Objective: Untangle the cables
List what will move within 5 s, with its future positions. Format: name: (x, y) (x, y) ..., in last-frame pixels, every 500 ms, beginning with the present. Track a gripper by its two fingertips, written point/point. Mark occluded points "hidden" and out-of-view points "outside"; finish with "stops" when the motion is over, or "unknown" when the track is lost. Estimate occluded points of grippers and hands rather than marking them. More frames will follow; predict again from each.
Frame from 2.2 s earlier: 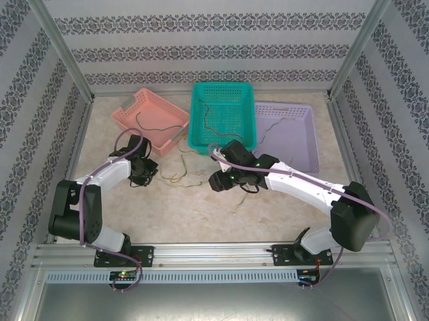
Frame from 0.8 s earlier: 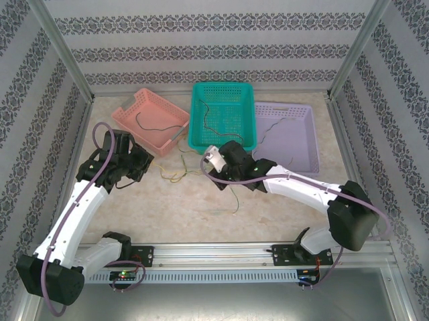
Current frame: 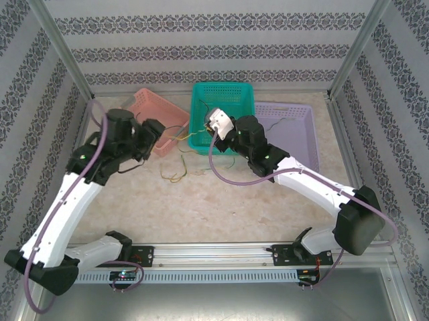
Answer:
green-yellow cable: (206, 144) (216, 139) (213, 144) (212, 148) (212, 147) (213, 142) (214, 139) (216, 128) (208, 124) (209, 124) (217, 122)
robot's left gripper: (156, 143)/(164, 130) (191, 131)/(199, 124) (196, 125)/(205, 120) (207, 128)/(213, 125) (211, 126)/(211, 126) (212, 125)/(212, 125) (211, 122)/(211, 122) (206, 112)/(207, 112) (201, 110)/(201, 110) (208, 119)/(208, 119) (212, 120)/(212, 120)
robot's right gripper: (209, 125)/(209, 124) (212, 117)/(213, 116) (210, 127)/(211, 126) (210, 129)/(210, 128) (210, 131)/(210, 130) (212, 129)/(212, 128) (213, 119)/(213, 118) (221, 119)/(233, 104) (227, 106)/(236, 111) (214, 107)/(212, 122) (219, 112)/(218, 117)

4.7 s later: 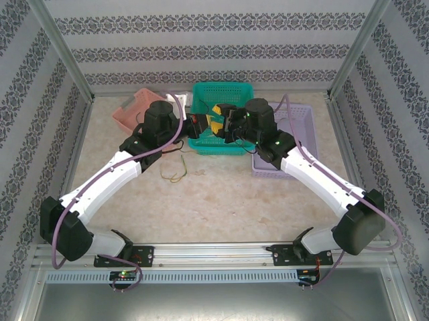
green-yellow cable: (210, 124) (219, 118) (230, 104) (240, 94) (240, 102) (240, 110) (246, 112) (253, 115) (284, 103) (294, 116) (282, 141)
robot's left gripper: (209, 118)/(209, 118) (213, 120)/(213, 120) (230, 109)/(230, 109) (222, 119)/(229, 114) (229, 119)/(245, 130) (240, 119)/(241, 119) (249, 130)/(249, 130) (258, 127)/(259, 127) (266, 140)/(275, 143) (242, 121)/(257, 122) (211, 132)/(228, 132)
robot's right gripper: (214, 110)/(212, 122) (217, 115)/(217, 115) (225, 91)/(225, 91) (241, 85)/(241, 86) (241, 95)/(241, 95) (238, 98)/(238, 98) (244, 94)/(244, 94) (253, 87)/(253, 88) (287, 73)/(288, 73) (310, 77)/(310, 77) (280, 123)/(281, 123)

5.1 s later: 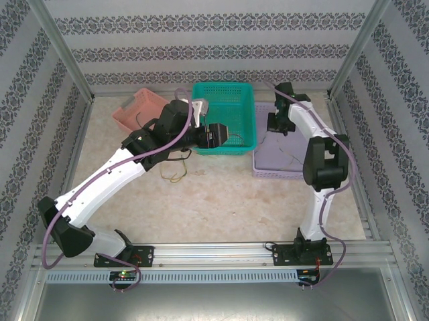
yellow cable: (176, 173) (176, 173) (176, 173) (176, 173) (175, 171) (174, 166) (174, 160) (179, 142) (181, 133) (184, 132) (187, 130)
robot's left gripper: (209, 132)/(226, 132) (194, 137)/(210, 135) (164, 179)/(174, 175) (155, 176)/(165, 168) (157, 172)/(165, 169) (159, 169)/(159, 169) (152, 163)/(152, 163) (165, 148)/(165, 148) (172, 147)/(172, 147) (185, 139)/(185, 139) (182, 146)/(187, 131)
robot's right gripper: (277, 130)/(278, 130) (269, 116)/(282, 118) (242, 143)/(253, 144) (229, 159)/(239, 159) (229, 159)/(239, 159) (228, 160)/(239, 160) (211, 165)/(221, 165) (183, 152)/(188, 153) (186, 144)/(186, 144) stops

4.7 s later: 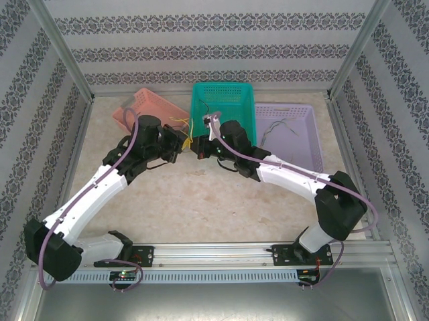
yellow cable: (185, 131) (189, 129) (186, 134) (184, 136) (181, 138) (179, 138) (179, 137) (179, 136) (179, 135) (180, 136) (193, 132)
robot's left gripper: (189, 139)/(189, 139) (169, 142)/(173, 125) (172, 132)/(174, 123) (177, 124)/(177, 122) (175, 123)/(175, 123) (170, 122)/(170, 122) (171, 121)/(171, 121) (170, 120)/(170, 120) (171, 118)/(171, 118) (174, 114)/(174, 114) (191, 115)/(191, 115)
robot's right gripper: (188, 141)/(188, 141) (193, 140)/(194, 140) (192, 143)/(193, 143) (189, 147)/(189, 146) (185, 147)/(185, 147) (198, 145)/(202, 143) (182, 140)/(187, 140) (177, 141)/(182, 144) (176, 142)/(181, 145) (183, 141)/(183, 141) (205, 139)/(206, 139)

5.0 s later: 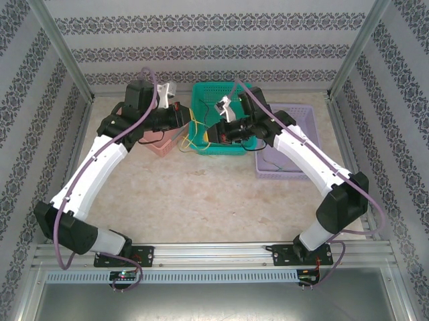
yellow cable: (193, 132) (191, 132) (189, 131) (188, 132) (190, 136) (191, 140) (194, 144) (200, 151) (203, 146) (205, 141) (205, 135)
robot's left gripper: (191, 115)/(191, 115) (191, 116)/(191, 116) (184, 109)/(184, 108) (187, 111)/(187, 111) (187, 113)/(187, 113) (190, 117)/(190, 117) (196, 135)/(196, 135) (202, 141)/(202, 141) (196, 127)/(196, 127) (199, 126)/(199, 126) (202, 125)/(202, 125)
robot's right gripper: (205, 139)/(206, 139) (187, 152)/(187, 152) (213, 142)/(219, 142) (194, 128)/(200, 130) (196, 128)/(196, 128) (197, 132)/(197, 132) (216, 141)/(216, 141) (230, 144)/(237, 143) (231, 145)/(235, 155) (220, 123)/(222, 133) (225, 118)/(226, 124)

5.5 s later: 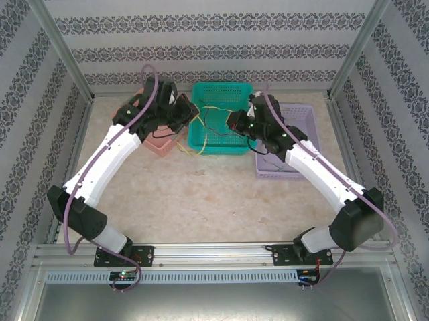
yellow cable: (202, 128) (195, 139) (202, 140) (207, 140) (214, 136) (230, 136) (244, 143) (246, 132) (243, 119) (237, 109) (236, 106)
robot's left gripper: (198, 114)/(198, 114) (198, 129)/(198, 129) (197, 129)/(197, 129) (205, 125)/(205, 125) (207, 126)/(207, 126) (227, 139)/(227, 139) (247, 153)/(247, 153) (253, 140)/(253, 140) (238, 116)/(238, 116) (230, 108)/(230, 108) (228, 106)/(228, 106)
robot's right gripper: (228, 120)/(228, 120) (248, 139)/(253, 134) (242, 126)/(252, 134) (230, 119)/(225, 137) (247, 114)/(246, 115) (260, 96)/(260, 96) (265, 100)/(265, 100) (280, 95)/(295, 100) (269, 138)/(283, 141) (238, 137)/(252, 142) (243, 133)/(244, 134)

